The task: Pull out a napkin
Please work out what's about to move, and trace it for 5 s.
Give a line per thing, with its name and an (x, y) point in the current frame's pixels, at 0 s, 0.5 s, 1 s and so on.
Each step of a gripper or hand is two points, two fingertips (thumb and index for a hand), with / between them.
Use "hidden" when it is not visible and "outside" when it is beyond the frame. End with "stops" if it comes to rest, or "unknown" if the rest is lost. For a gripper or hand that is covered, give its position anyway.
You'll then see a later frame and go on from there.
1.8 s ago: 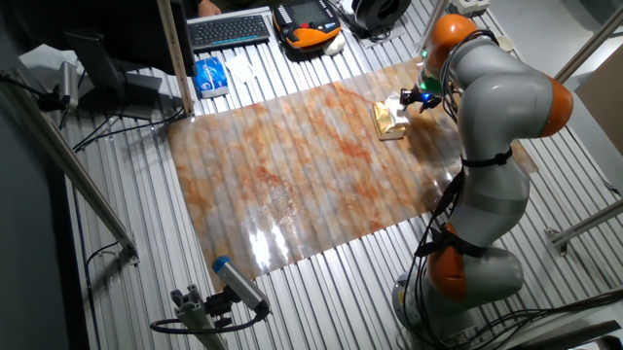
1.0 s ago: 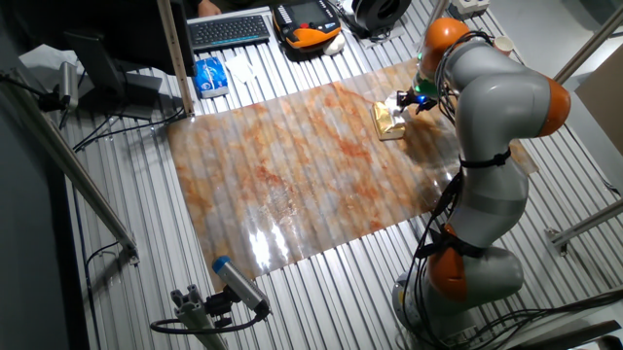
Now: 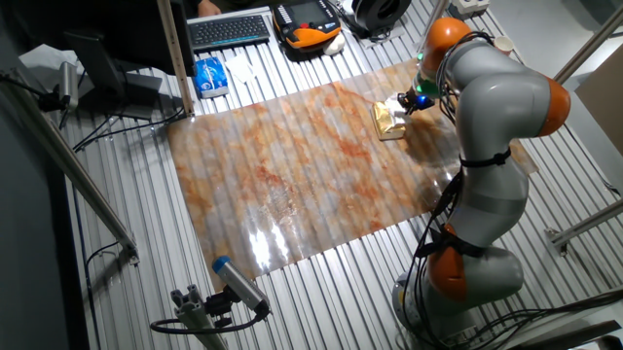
gripper: (405, 112)/(407, 112) (402, 111)/(410, 112) (406, 112)/(406, 112) (406, 112)/(407, 112) (404, 112)/(412, 113) (402, 113)/(410, 114) (399, 114)/(407, 116) (399, 110)/(415, 114) (394, 109)/(417, 116) (388, 113)/(411, 120) (389, 114)/(408, 120)

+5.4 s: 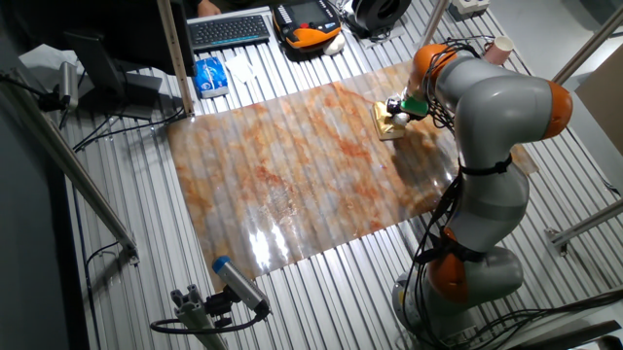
gold napkin pack: (388, 121) (389, 121) (391, 121) (392, 121) (394, 121) (397, 122) (400, 122) (401, 119) stops
gripper: (391, 116)/(406, 120) (394, 117)/(402, 119) (398, 116)/(400, 117) (399, 115)/(400, 116) (401, 114)/(401, 114) (404, 111)/(404, 111) (405, 109)/(405, 109) (409, 105)/(409, 105) stops

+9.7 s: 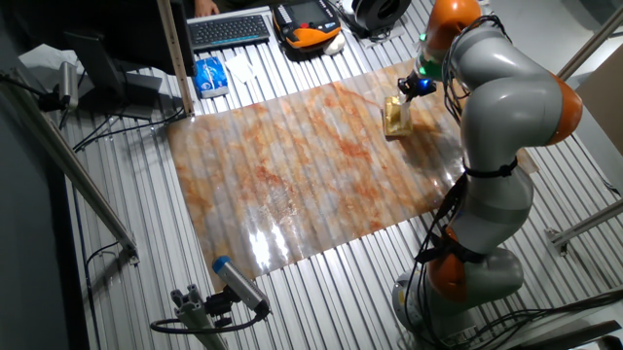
white napkin: (404, 105) (408, 101) (408, 107) (411, 98) (410, 99) (409, 99) (409, 100) (408, 98) (408, 95) (405, 91) (393, 97)
gripper: (406, 99)/(406, 99) (411, 96)/(411, 96) (410, 102)/(410, 102) (413, 93)/(413, 93) (413, 92)/(413, 92) (410, 97)/(410, 97) (412, 93)/(412, 93) (413, 96)/(413, 96) (418, 93)/(418, 93) (415, 88)/(415, 88) (402, 91)/(402, 91)

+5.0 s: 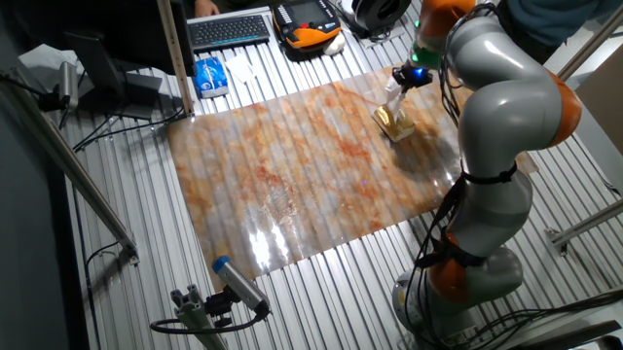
white napkin: (393, 97) (384, 100) (379, 105) (373, 110) (371, 112) (369, 113) (366, 112) (365, 111) (361, 116) (354, 132) (346, 148)
gripper: (402, 91)/(402, 91) (392, 95)/(392, 95) (385, 100)/(385, 100) (378, 104)/(385, 105) (374, 103)/(388, 106) (373, 105)/(389, 108) (370, 102)/(395, 108) (368, 102)/(393, 108) (365, 103)/(390, 111) stops

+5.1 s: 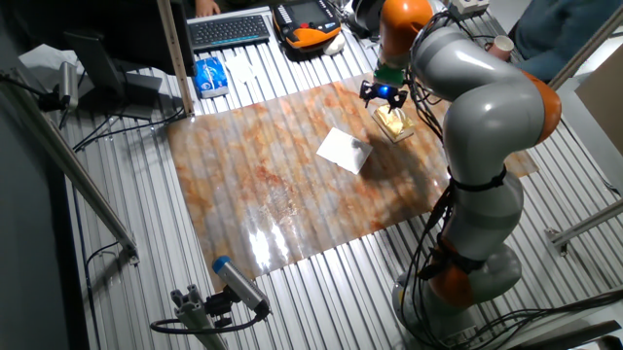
human hand on the left: (218, 13)/(210, 16) (225, 11)/(216, 14) (239, 8)/(232, 11) (220, 13)/(211, 15) (220, 13)/(211, 15) (220, 13)/(211, 15) (220, 13)/(211, 15) (220, 13)/(211, 15) (220, 13)/(211, 15) (220, 3)/(216, 8) (237, 6)/(237, 15)

